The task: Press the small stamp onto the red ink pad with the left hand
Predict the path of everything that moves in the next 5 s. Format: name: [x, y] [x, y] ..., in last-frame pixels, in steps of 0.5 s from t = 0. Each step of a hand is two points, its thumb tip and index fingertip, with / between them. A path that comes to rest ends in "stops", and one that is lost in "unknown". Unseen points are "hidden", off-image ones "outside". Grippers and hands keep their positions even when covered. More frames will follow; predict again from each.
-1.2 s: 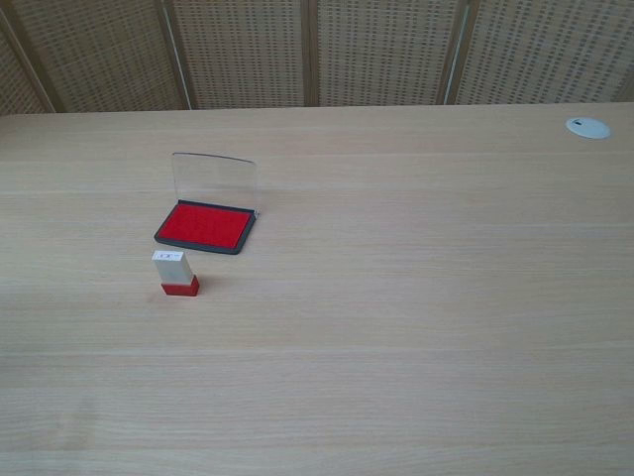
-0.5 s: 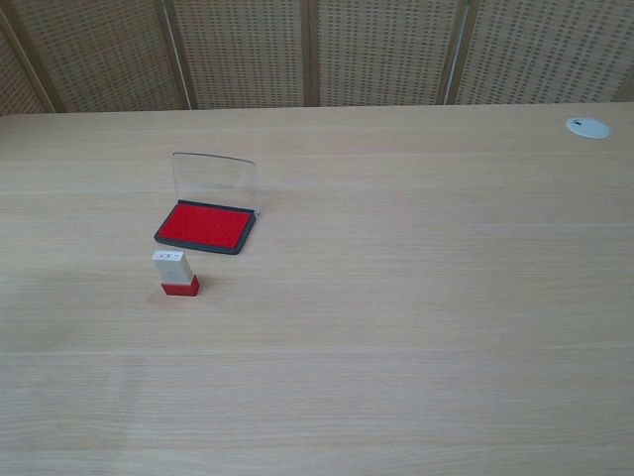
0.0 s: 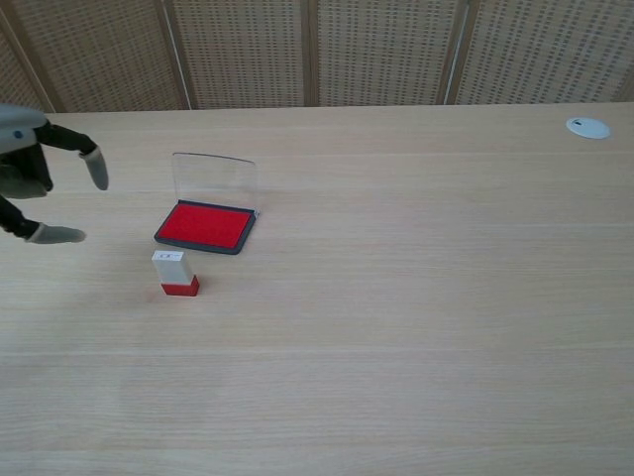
small white and red stamp: [176, 274] [176, 274] [176, 274] [176, 274] [176, 274] [172, 271] [162, 248] [163, 213] [185, 210] [198, 214] [199, 211]
left robot hand: [82, 236]/[103, 186] [137, 254]/[143, 227] [152, 268]/[156, 243] [167, 270]/[170, 249] [173, 271]/[171, 252] [172, 267]/[165, 250] [162, 244]/[153, 226] [162, 207]/[153, 192] [184, 204]/[176, 191] [197, 209]/[191, 197] [200, 207]/[194, 194]

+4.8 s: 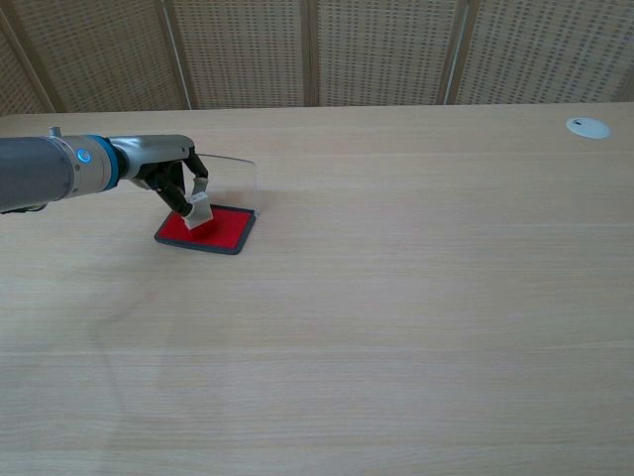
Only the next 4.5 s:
small white and red stamp: [199, 214] [200, 203] [161, 242] [126, 290] [129, 300] stops
left robot hand: [200, 211]/[194, 198] [199, 197]/[192, 184] [161, 238]/[158, 221] [126, 289]/[122, 268] [129, 299]/[123, 277] [131, 302]/[123, 280] [130, 310]/[118, 280] [118, 308]/[104, 275] [81, 269]/[57, 235] outside

